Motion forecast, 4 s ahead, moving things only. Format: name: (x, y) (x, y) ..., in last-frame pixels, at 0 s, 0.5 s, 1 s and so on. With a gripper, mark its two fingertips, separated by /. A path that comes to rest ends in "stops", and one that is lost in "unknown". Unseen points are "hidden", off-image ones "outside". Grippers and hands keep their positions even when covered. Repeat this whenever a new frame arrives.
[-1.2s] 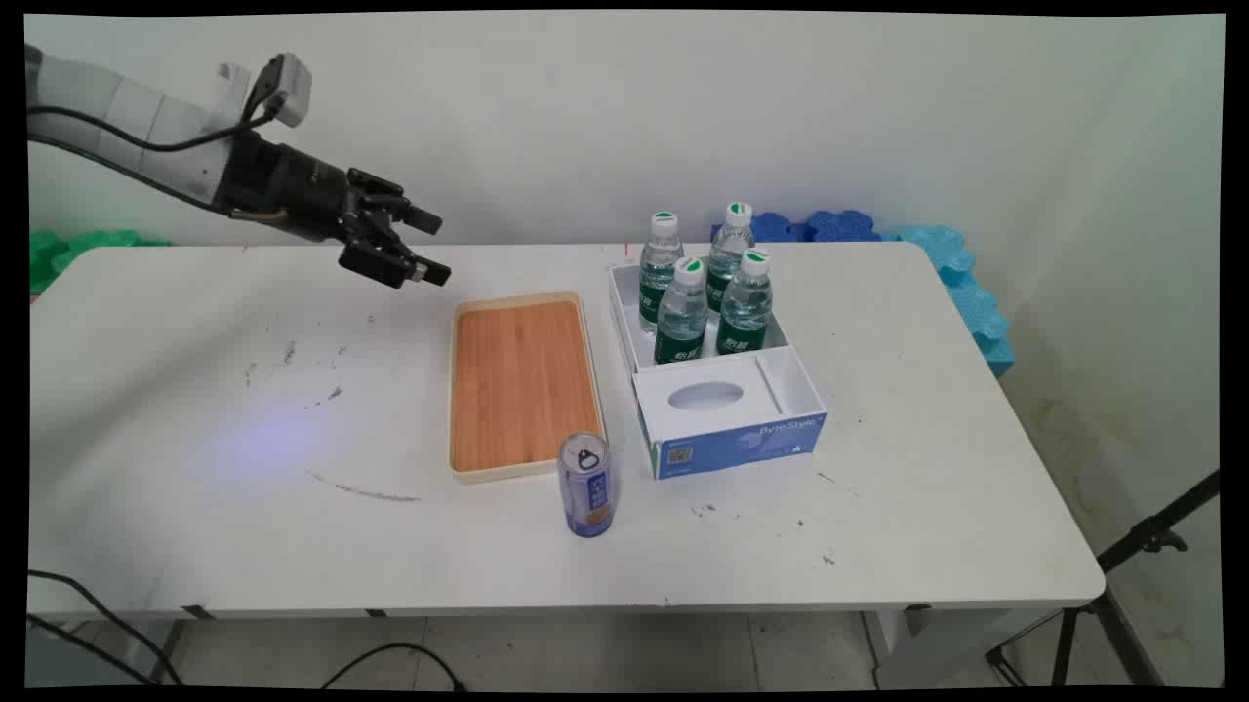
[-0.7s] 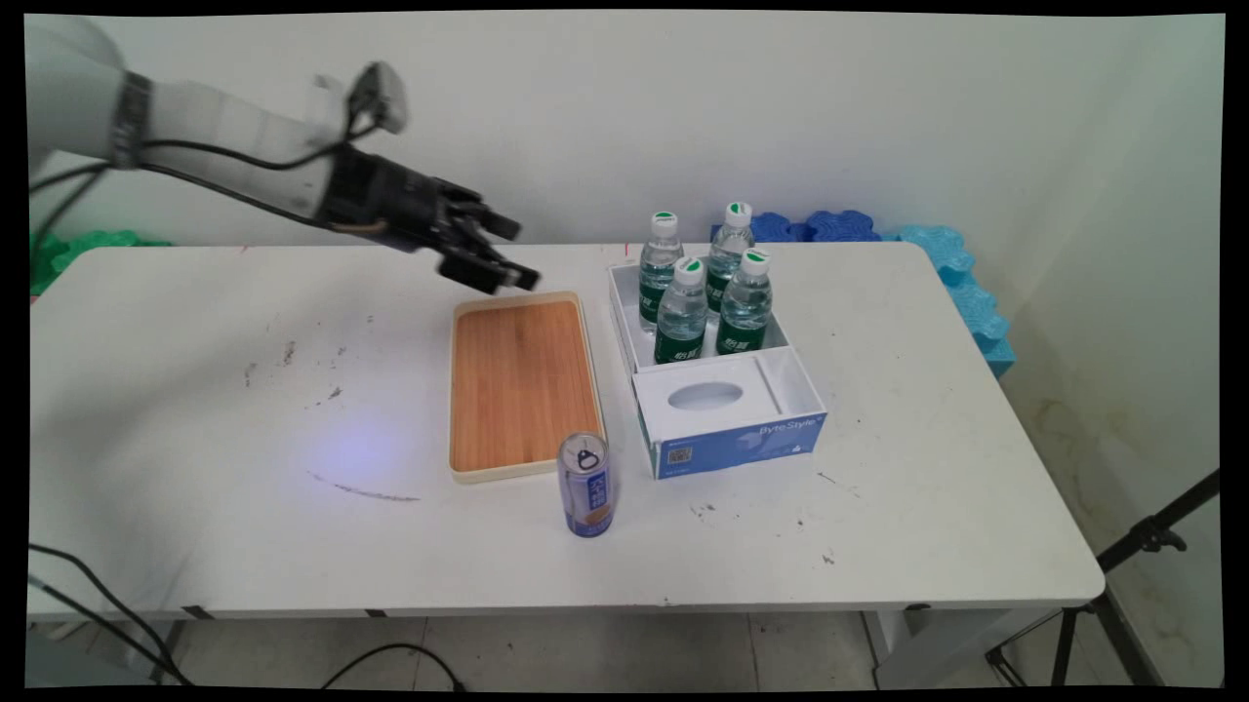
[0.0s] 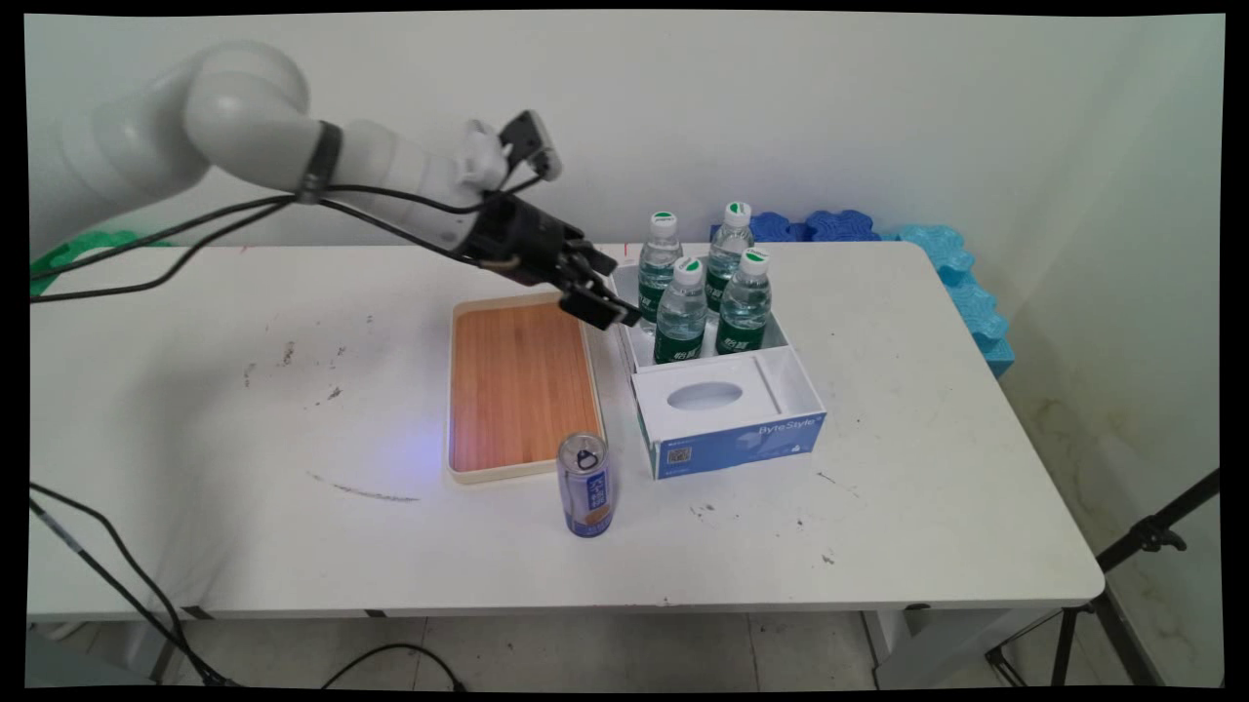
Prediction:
clear water bottle with green label: (681, 318) (681, 318) (683, 317) (683, 308) (647, 278) (582, 277) (535, 321) (548, 360) (557, 375)
black robot gripper: (636, 316)/(615, 265) (676, 323)/(655, 274) (695, 323)/(676, 281) (698, 311)/(681, 278) (661, 278)/(647, 244) (591, 274)/(582, 237) (538, 321)/(529, 280) (551, 362)/(542, 321) (561, 380)/(552, 336)

